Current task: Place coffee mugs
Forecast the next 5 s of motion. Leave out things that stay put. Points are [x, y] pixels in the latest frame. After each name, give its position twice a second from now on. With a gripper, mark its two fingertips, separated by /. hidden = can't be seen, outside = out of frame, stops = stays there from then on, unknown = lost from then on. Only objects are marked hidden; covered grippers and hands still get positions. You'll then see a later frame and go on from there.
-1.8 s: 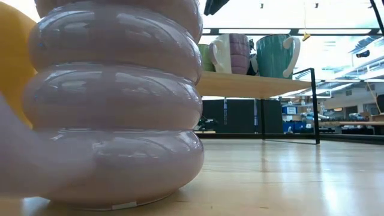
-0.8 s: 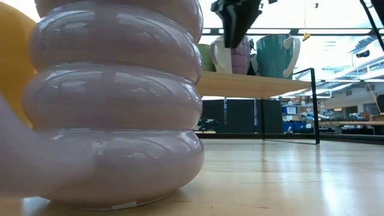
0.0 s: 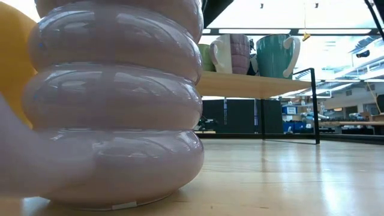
purple and white mug: [231, 55] [231, 55] [237, 55] [239, 55] [239, 55] [239, 55] [240, 55] [241, 55] [242, 55] [245, 55] [248, 56]
right gripper: [197, 30]/[203, 29] [209, 43]/[214, 43] [224, 46]/[231, 45] [238, 48]/[244, 45] [238, 44]/[241, 43] [237, 33]/[240, 32] [239, 43]/[243, 41] [226, 40]/[229, 40] [206, 43]/[209, 43] [216, 55]/[220, 55] [222, 56]/[226, 56]

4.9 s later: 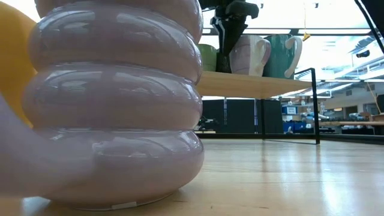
pink ribbed mug: [106, 102] [106, 102] [106, 102] [106, 102] [106, 102] [115, 101] [142, 86] [172, 55] [196, 28] [196, 35] [197, 43]
right gripper: [222, 56]/[226, 56] outside outside outside outside outside [145, 30]/[151, 32] [180, 19]/[185, 20] [205, 12]/[209, 13] [200, 26]/[203, 27] [201, 36]/[204, 38]

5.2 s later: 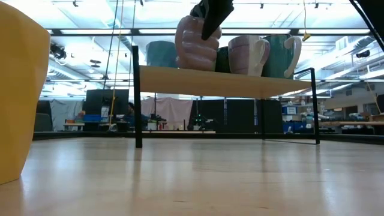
pink ribbed mug: [197, 44] [199, 46] [200, 48] [202, 49] [202, 49] [203, 49] [209, 50] [209, 50] [212, 50] [216, 51] [216, 51]
right gripper: [202, 38]/[205, 40] [206, 41]/[209, 42] [210, 41]/[214, 42] [207, 28]/[214, 28] [190, 7]/[193, 9] [191, 28]/[194, 30] [195, 33]/[198, 34] [177, 29]/[180, 30] [180, 43]/[183, 44] outside outside

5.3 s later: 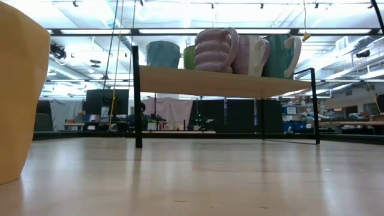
yellow faceted mug: [11, 91] [11, 91] [11, 91] [12, 93] [69, 65] [133, 33] [156, 32] [169, 36] [172, 46] stops
left gripper: outside outside [0, 30]/[9, 39] [0, 36]/[5, 41] outside outside outside [177, 20]/[175, 21] [181, 34]/[179, 34] [175, 22]/[179, 27] outside

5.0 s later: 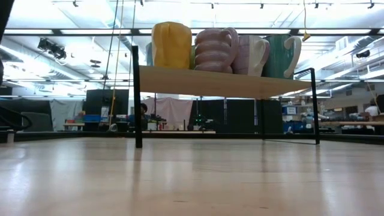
left gripper: outside outside outside [127, 0]/[119, 0] [115, 7]/[107, 1] [105, 37]/[100, 23] [106, 66]/[104, 54] stops
right gripper: outside outside [299, 0]/[302, 0] [306, 6]/[310, 0] [306, 19]/[309, 6] [304, 25]/[305, 14] stops

